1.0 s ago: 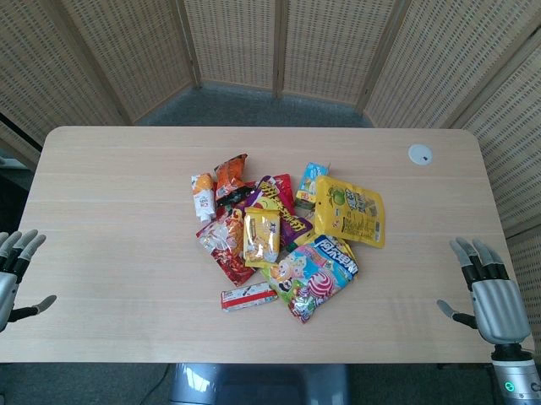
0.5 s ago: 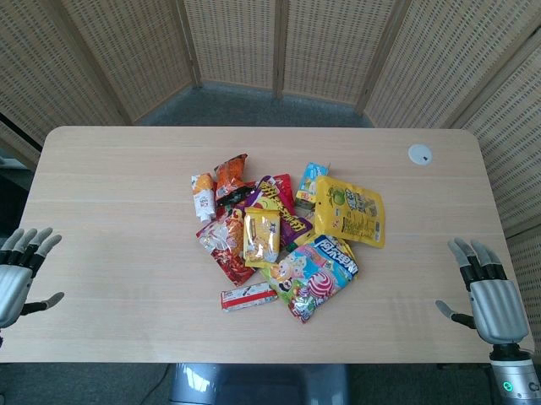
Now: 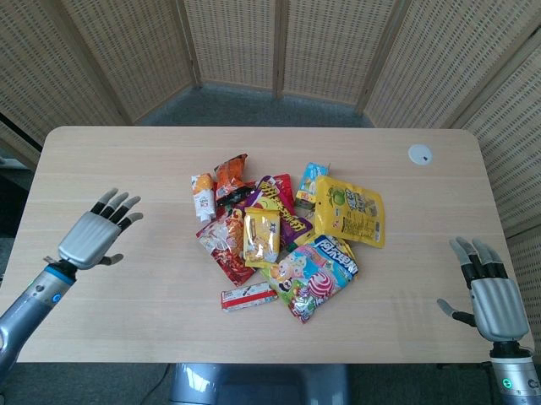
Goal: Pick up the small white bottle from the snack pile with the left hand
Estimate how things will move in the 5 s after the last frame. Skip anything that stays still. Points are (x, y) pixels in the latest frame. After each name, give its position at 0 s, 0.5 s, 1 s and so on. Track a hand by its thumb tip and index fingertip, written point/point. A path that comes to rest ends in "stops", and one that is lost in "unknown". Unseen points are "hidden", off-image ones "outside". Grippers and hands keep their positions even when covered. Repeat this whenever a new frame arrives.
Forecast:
small white and orange snack pack: (204, 197) (204, 197) (204, 197) (203, 198) (188, 202) (169, 205) (172, 206) (172, 206) (171, 208) (163, 210) (161, 207)
orange and black snack bag: (232, 179) (232, 179) (232, 179) (229, 168) stops
left robot hand: (123, 256)/(142, 215) (165, 236)/(191, 197) (205, 219)/(214, 191) (208, 216)/(214, 194) (192, 218)/(198, 200) (135, 223)/(151, 192) (159, 212)/(173, 181) (172, 215)/(182, 185) (174, 215)/(180, 191) (177, 221)/(180, 201) (179, 218)/(182, 202)
right robot hand: (438, 300)/(451, 240) (445, 297)/(461, 237) (450, 294)/(467, 235) (453, 294)/(472, 234) (455, 294)/(474, 234) (448, 295)/(466, 235) (447, 295)/(466, 235) (450, 295)/(468, 235) stops

